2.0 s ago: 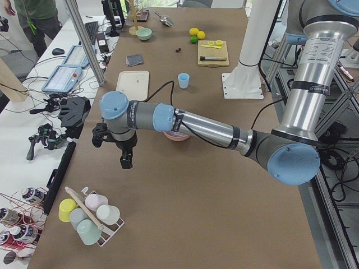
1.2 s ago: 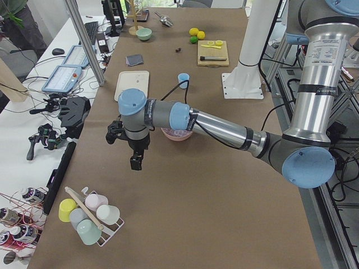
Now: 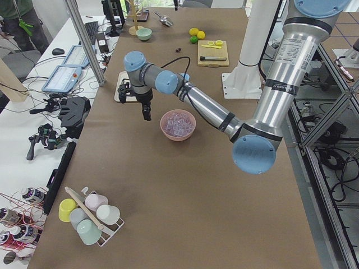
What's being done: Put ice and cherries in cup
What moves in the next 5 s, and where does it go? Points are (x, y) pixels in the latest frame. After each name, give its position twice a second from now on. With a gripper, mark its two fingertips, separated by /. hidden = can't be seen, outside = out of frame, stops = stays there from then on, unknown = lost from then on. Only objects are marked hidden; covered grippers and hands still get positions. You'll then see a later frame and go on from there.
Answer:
robot's left gripper: (149, 120)/(149, 106) (151, 122)/(149, 108) (156, 122)/(152, 109) (171, 119)/(166, 108) (181, 125)/(176, 114) (185, 129)/(179, 117) (184, 128)/(179, 116) (186, 129)/(181, 117) (187, 128)/(181, 117) (187, 124)/(184, 118) (185, 123)/(183, 119)

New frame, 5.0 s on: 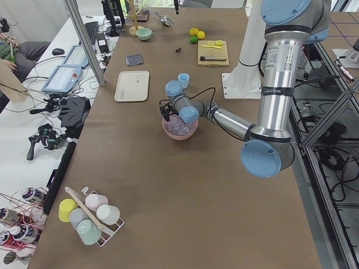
clear ice cube: hidden hidden (161, 93) (164, 85) (172, 77) (179, 75) (186, 74) hidden hidden hidden hidden
robot's left gripper: (185, 123)/(183, 119) (178, 115)/(176, 111) (164, 97)/(162, 94) (164, 84)/(162, 81) (172, 77)/(171, 73) (181, 73)/(180, 69) (188, 74)/(188, 70) (189, 74)/(188, 70) (186, 77)/(185, 68) (175, 86)/(174, 76) (159, 96)/(161, 84)

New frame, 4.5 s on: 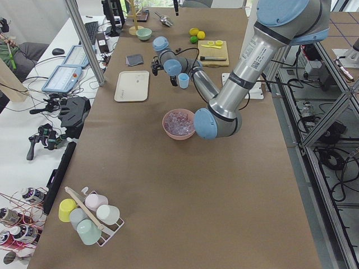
robot's left gripper: (176, 86)/(175, 75) (160, 94)/(162, 83) (158, 115)/(163, 103) (168, 118)/(174, 107) (180, 120)/(186, 109) (184, 128)/(190, 117) (184, 131)/(190, 120) (184, 133)/(191, 122) (184, 134)/(191, 124) (184, 136)/(191, 126) (185, 136)/(190, 128)

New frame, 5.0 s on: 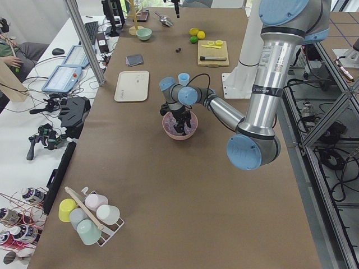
robot's left gripper: (185, 136)/(190, 128) (187, 133)/(187, 131) (185, 130)/(185, 130) (183, 126)/(184, 124) (177, 131)/(183, 121) (177, 133)/(183, 123) (178, 132)/(184, 124) (180, 130)/(184, 125) (182, 126)/(182, 126) (181, 124)/(183, 122) (175, 122)/(180, 115)

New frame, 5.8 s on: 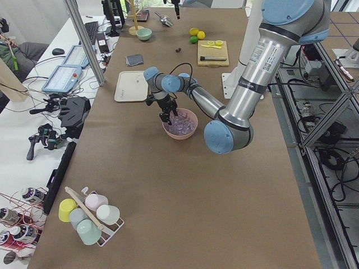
robot's left gripper: (171, 125)/(177, 116) (173, 123)/(176, 119) (175, 120)/(175, 120) (175, 118)/(176, 118) (177, 123)/(181, 115) (186, 124)/(186, 114) (189, 126)/(185, 116) (186, 125)/(181, 114) (188, 123)/(182, 112) (190, 122)/(184, 112) (192, 125)/(186, 114)

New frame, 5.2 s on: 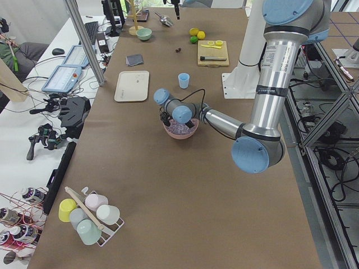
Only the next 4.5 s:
robot's left gripper: (193, 126)/(187, 115) (194, 125)/(187, 115) (194, 125)/(187, 115) (192, 126)/(185, 117) (191, 125)/(186, 117) (190, 121)/(188, 118) (189, 116)/(187, 113) (184, 112)/(182, 109) (178, 101)/(176, 98) (173, 89)/(170, 87)

